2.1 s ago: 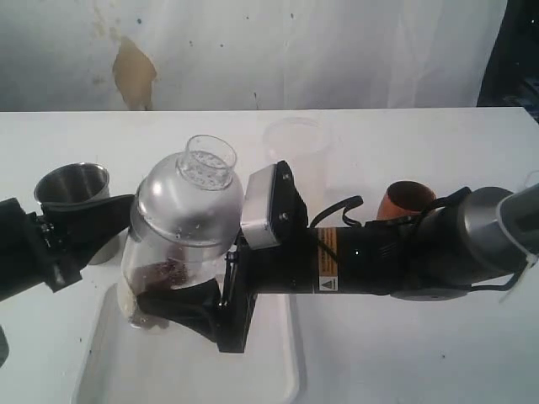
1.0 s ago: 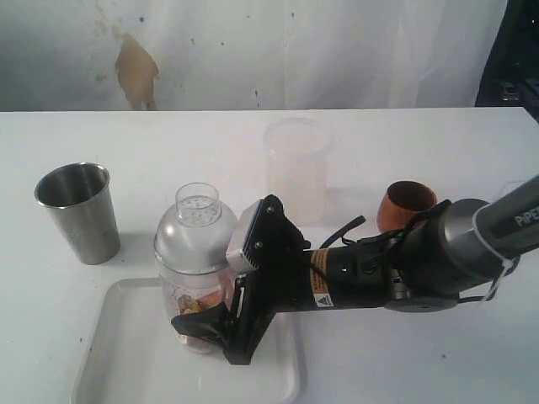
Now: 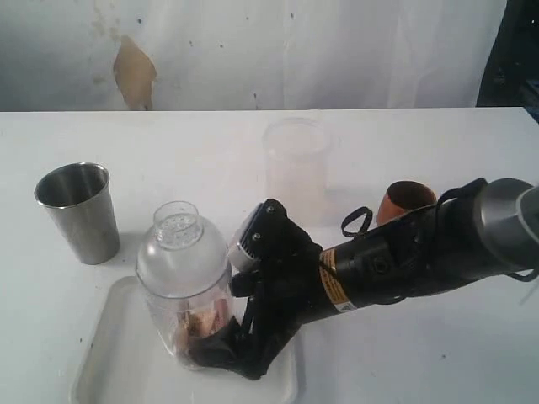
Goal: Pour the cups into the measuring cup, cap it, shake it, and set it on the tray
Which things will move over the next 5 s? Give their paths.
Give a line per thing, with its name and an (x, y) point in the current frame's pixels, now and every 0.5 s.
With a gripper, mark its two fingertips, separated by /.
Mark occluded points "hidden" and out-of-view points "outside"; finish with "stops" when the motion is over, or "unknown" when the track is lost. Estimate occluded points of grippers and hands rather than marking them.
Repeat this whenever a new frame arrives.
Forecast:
robot's right gripper: (197, 355)/(230, 293) (267, 279)/(268, 278) (490, 214)/(490, 214) outside outside outside outside outside outside outside outside

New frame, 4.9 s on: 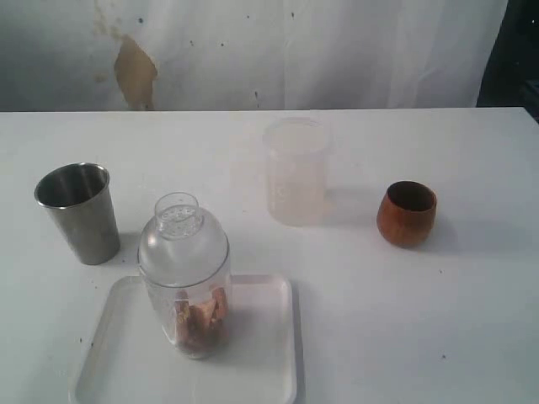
robot's right gripper: outside outside (527, 208)/(527, 208) outside outside outside outside outside outside outside outside

